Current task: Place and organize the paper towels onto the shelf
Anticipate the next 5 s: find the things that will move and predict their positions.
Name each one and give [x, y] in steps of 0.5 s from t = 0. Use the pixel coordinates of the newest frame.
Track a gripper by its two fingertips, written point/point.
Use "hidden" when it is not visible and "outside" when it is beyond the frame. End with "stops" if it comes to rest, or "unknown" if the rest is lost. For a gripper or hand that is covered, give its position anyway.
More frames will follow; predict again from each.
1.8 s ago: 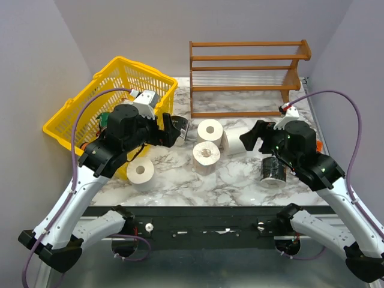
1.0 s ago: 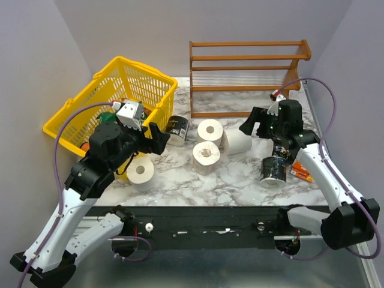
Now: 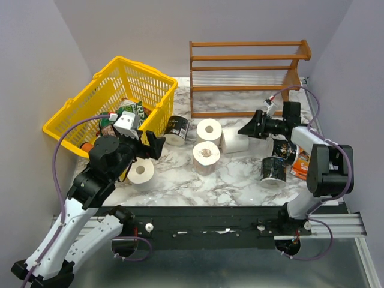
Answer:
white paper roll: [235, 140] [234, 140] [236, 135] [241, 123] [259, 103] [273, 86] [277, 82] [278, 80] stops
robot's right gripper: [238, 132]/[245, 135] [236, 134]/[243, 138] [239, 133]/[243, 136] [241, 120]/[250, 118] [259, 89]/[269, 83] [262, 89]/[271, 81] [272, 86]/[280, 79] [272, 85]/[280, 77] [273, 80]/[281, 73] [273, 81]/[281, 72] [276, 76]/[284, 67]

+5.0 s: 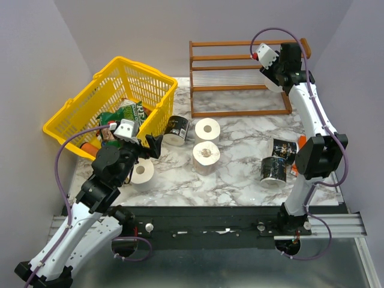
robot's left gripper: [140, 129]/[163, 135] [140, 129]/[163, 135] [139, 129]/[162, 135] [139, 129]/[162, 135] [139, 129]/[162, 135] [138, 129]/[161, 134] [139, 129]/[162, 134] [135, 129]/[158, 133] [131, 129]/[155, 133] stops
robot's right gripper: [276, 76]/[284, 67] [277, 77]/[286, 70] [285, 83]/[294, 80] [280, 78]/[289, 76] [275, 78]/[285, 77] [271, 80]/[281, 79] [218, 130]/[228, 128] [193, 153]/[204, 148] [191, 160]/[202, 153] [193, 160]/[203, 154] [196, 160]/[204, 154]

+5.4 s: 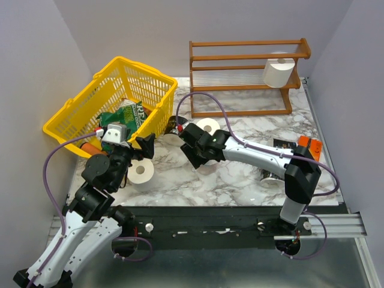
paper roll in pale printed wrapper: [206, 158] [207, 157] hidden hidden [259, 109] [263, 130] [263, 131] [257, 131] [255, 130] [259, 130] [256, 149]
robot's right gripper: [194, 163]/[206, 155] [197, 160]/[205, 155] [206, 158]/[211, 152] [224, 102]/[231, 93] [250, 61]/[256, 53] [248, 98]/[261, 88] [269, 124]/[281, 122] [253, 134]/[263, 133] [244, 127]/[253, 126] [252, 133]/[260, 133] [242, 159]/[249, 158]

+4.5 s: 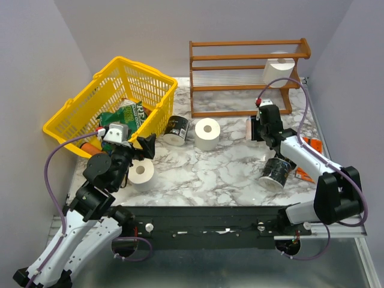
paper roll in pale printed wrapper: [259, 130] [256, 151] [254, 151] [254, 151] [254, 151] [254, 147] [255, 104] [257, 61] [256, 46] [255, 46] [258, 42]
robot's right gripper: [252, 134]/[260, 133] [241, 160]/[248, 159] [236, 139]/[249, 137] [241, 145]/[257, 141] [240, 148]/[255, 144] [245, 148]/[252, 144] [247, 107]/[253, 100] [246, 65]/[252, 57] [247, 56]/[252, 47] [247, 57]/[252, 47] [248, 51]/[255, 39]

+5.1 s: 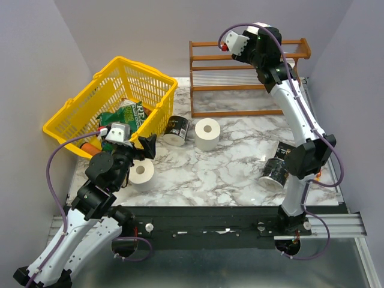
robot's right gripper: [249, 50]/[256, 38] [247, 45]/[254, 32] [245, 44]/[254, 29] [240, 42]/[253, 26] [266, 41]/[279, 36] [264, 48]/[275, 46] [262, 53]/[274, 51] [236, 89]/[249, 84] [195, 132]/[209, 126] [191, 135]/[204, 129] [197, 136]/[205, 132]

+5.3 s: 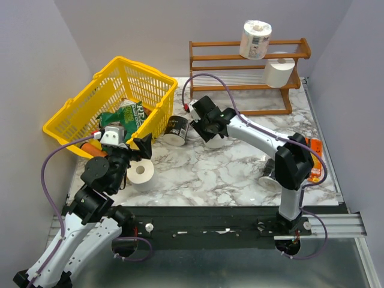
white paper roll: [214, 132] hidden [240, 83] [239, 79] [242, 74] [245, 72] [248, 70] [249, 71] stops
robot's left gripper: [127, 130]/[152, 133] [128, 130]/[152, 133] [128, 130]/[152, 133] [128, 130]/[152, 133] [128, 130]/[152, 133] [128, 130]/[152, 133] [128, 130]/[152, 133] [128, 130]/[152, 133] [128, 130]/[152, 133] [116, 133]/[141, 133] [98, 139]/[121, 138]
robot's right gripper: [204, 137]/[210, 131] [222, 111]/[226, 102] [230, 95]/[234, 85] [229, 91]/[234, 81] [231, 86]/[236, 75] [231, 83]/[237, 69] [235, 73]/[242, 59] [236, 73]/[242, 59] [231, 84]/[240, 72] [171, 125]/[187, 119] [147, 161]/[166, 160]

